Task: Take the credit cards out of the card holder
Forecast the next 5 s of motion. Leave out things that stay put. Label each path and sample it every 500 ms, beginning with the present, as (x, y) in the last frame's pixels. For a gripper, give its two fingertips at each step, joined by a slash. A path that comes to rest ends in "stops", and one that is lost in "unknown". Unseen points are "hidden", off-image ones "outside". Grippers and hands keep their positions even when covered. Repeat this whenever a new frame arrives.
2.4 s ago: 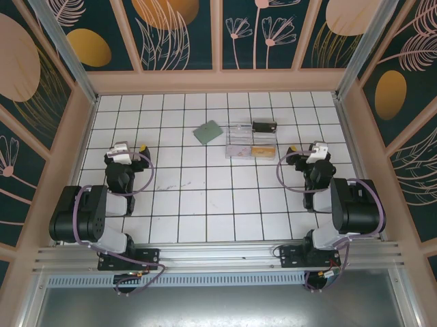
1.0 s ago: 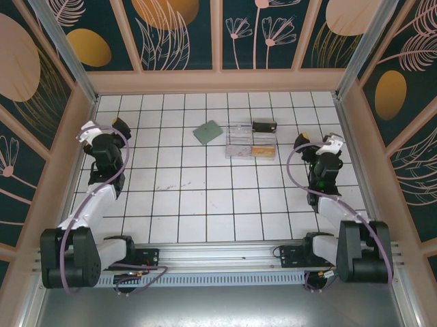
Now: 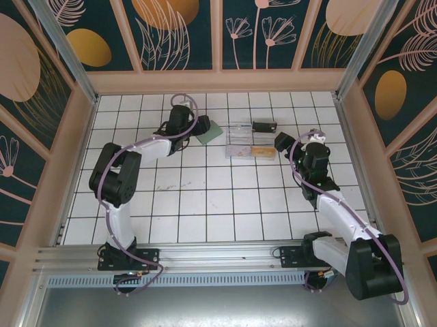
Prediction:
green card holder: (208, 132) (203, 142) (198, 151) (193, 161) (198, 169) (202, 177) (203, 180) (203, 180) stops
robot's left gripper: (190, 123)/(205, 120) (199, 125)/(214, 124) (197, 127)/(211, 127) (185, 153)/(197, 152) (192, 175)/(205, 171) (193, 172)/(203, 173) (194, 176)/(202, 179) (193, 175)/(202, 178) (197, 175)/(199, 176) (199, 174)/(199, 174) (203, 170)/(203, 170)
robot's right gripper: (282, 134)/(299, 144) (282, 134)/(300, 144) (279, 134)/(297, 144) (275, 136)/(294, 145) (261, 134)/(281, 140) (257, 138)/(278, 144) (258, 139)/(279, 145) (259, 140)/(280, 146) (259, 140)/(280, 146) (257, 142)/(278, 147) (233, 157)/(248, 158)

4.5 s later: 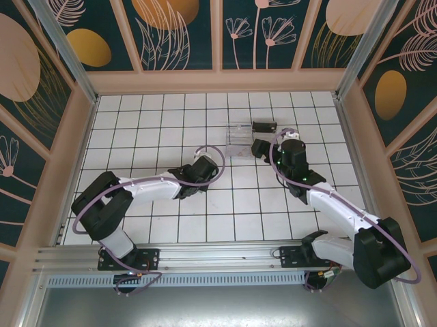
robot's left gripper: (199, 174)/(199, 174) (203, 170)/(204, 170) (199, 179)/(199, 178) (195, 178)/(200, 177) (191, 177)/(201, 180) (191, 179)/(199, 182) (192, 180)/(202, 185) (197, 180)/(207, 185) (198, 181)/(208, 186) (201, 181)/(204, 183) (201, 180)/(202, 181)
robot's right gripper: (257, 141)/(278, 147) (234, 157)/(248, 158) (224, 168)/(232, 169) (211, 175)/(216, 175) (218, 166)/(226, 166) (232, 164)/(242, 164) (232, 165)/(242, 166) (232, 166)/(242, 167) (232, 166)/(242, 167) (232, 166)/(242, 167) (228, 171)/(235, 172)

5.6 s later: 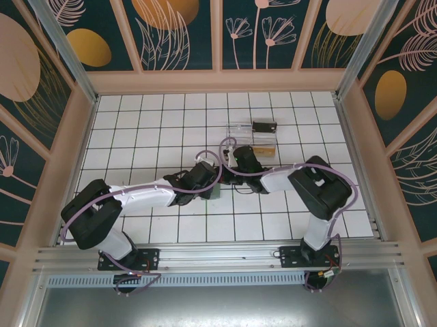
robot's left gripper: (205, 182)/(206, 182) (198, 179)/(198, 179) (194, 180)/(200, 181) (200, 182)/(208, 185) (197, 181)/(207, 185) (200, 180)/(200, 180) (186, 170)/(186, 170) (192, 171)/(199, 173) (201, 174)/(209, 177) (198, 174)/(209, 179) (200, 176)/(203, 177)

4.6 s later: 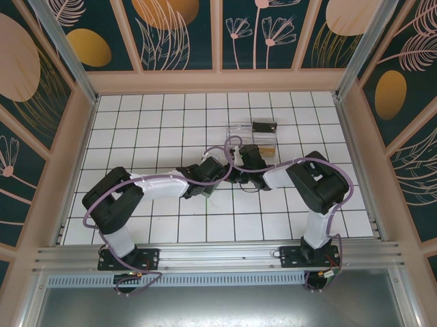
green card holder: (207, 182) hidden hidden hidden (198, 176) (196, 178) (196, 178) (195, 175) (197, 176) (192, 176) (188, 178)
robot's left gripper: (198, 174)/(209, 179) (201, 176)/(202, 176) (195, 172)/(196, 173) (188, 170)/(189, 170) (195, 172)/(195, 172) (196, 173)/(196, 173) (184, 169)/(184, 169) (187, 163)/(188, 163) (192, 161)/(193, 161) (176, 165)/(177, 164) (168, 171)/(169, 171)
robot's right gripper: (218, 174)/(218, 174) (217, 175)/(217, 175) (216, 176)/(217, 177) (216, 177)/(217, 177) (206, 171)/(206, 171) (202, 173)/(203, 173) (202, 173)/(203, 173) (205, 165)/(210, 166) (209, 167)/(217, 168) (209, 174)/(215, 175) (208, 177)/(212, 178)

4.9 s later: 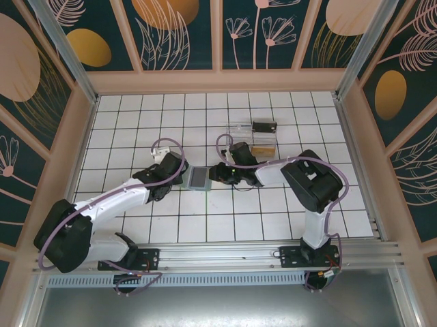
green card holder: (189, 177) (186, 179) (184, 181) (183, 181) (182, 181) (191, 178) (202, 175) (210, 174) (214, 176) stops
robot's left gripper: (168, 170)/(169, 170) (168, 172)/(169, 172) (170, 179)/(171, 179) (168, 183)/(169, 183) (169, 183)/(169, 183) (169, 183)/(169, 183) (180, 175)/(193, 173) (181, 174)/(199, 171) (191, 175)/(204, 173) (199, 175)/(211, 173) (202, 175)/(214, 173)
robot's right gripper: (208, 176)/(213, 178) (207, 178)/(208, 178) (203, 178)/(206, 179) (202, 178)/(207, 180) (202, 179)/(205, 180) (202, 179)/(202, 179) (215, 168)/(216, 168) (218, 171)/(219, 171) (233, 177)/(234, 177) stops

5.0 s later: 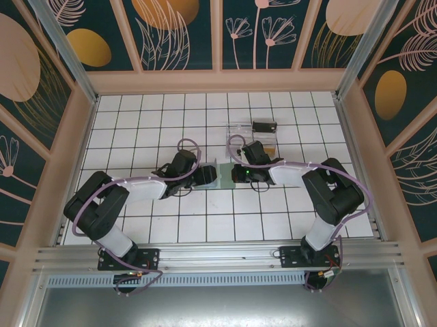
robot's left gripper: (202, 175)/(214, 173) (198, 174)/(210, 172) (201, 176)/(214, 173) (204, 176)/(218, 174) (213, 175)/(226, 173) (220, 178)/(233, 177) (198, 170)/(212, 168) (197, 176)/(211, 174) (201, 176)/(214, 174) (204, 177)/(216, 176) (205, 177)/(219, 175)

